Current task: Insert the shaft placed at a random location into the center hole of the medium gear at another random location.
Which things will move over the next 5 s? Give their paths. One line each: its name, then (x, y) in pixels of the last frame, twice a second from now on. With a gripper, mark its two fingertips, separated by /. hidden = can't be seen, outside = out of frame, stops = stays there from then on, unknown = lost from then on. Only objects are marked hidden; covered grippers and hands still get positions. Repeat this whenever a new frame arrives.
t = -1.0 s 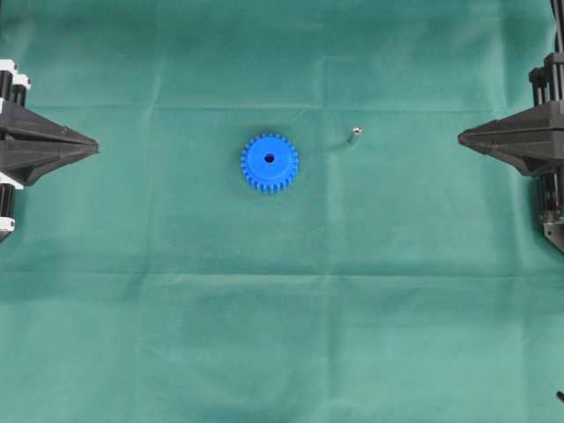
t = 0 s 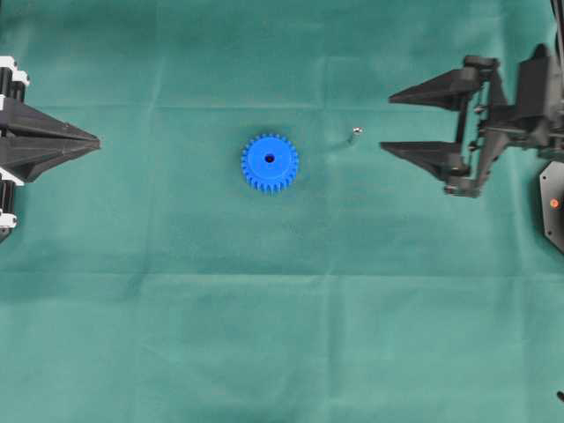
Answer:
small metal shaft: (355, 135) (355, 135) (355, 135) (352, 130) (349, 125) (346, 121) (322, 129) (297, 137) (271, 145) (270, 151) (268, 155)
robot's right gripper: (378, 144)/(386, 93) (347, 150)/(358, 107) (343, 147)/(352, 117) (346, 134)/(348, 127) (346, 118)/(348, 110) (334, 121)/(336, 114) (279, 134)/(280, 126) (257, 139)/(258, 131) (258, 146)/(259, 138) (258, 153)/(259, 145) (258, 157)/(260, 150)

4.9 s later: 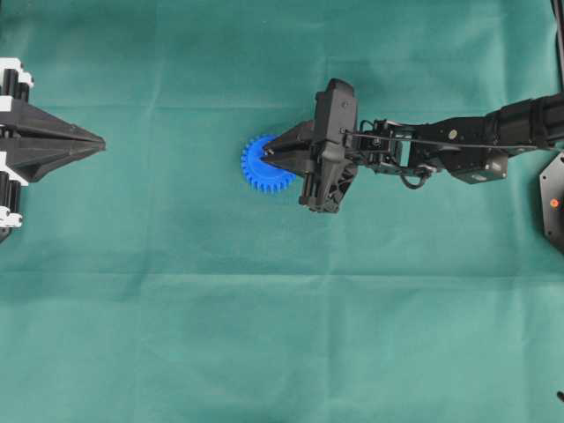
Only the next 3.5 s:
robot's right gripper: (259, 157)/(260, 149) (257, 158)/(259, 151) (254, 180)/(262, 130) (251, 163)/(260, 111) (270, 162)/(277, 108) (325, 163)/(332, 109) (352, 170)/(358, 117) (353, 171)/(359, 118)

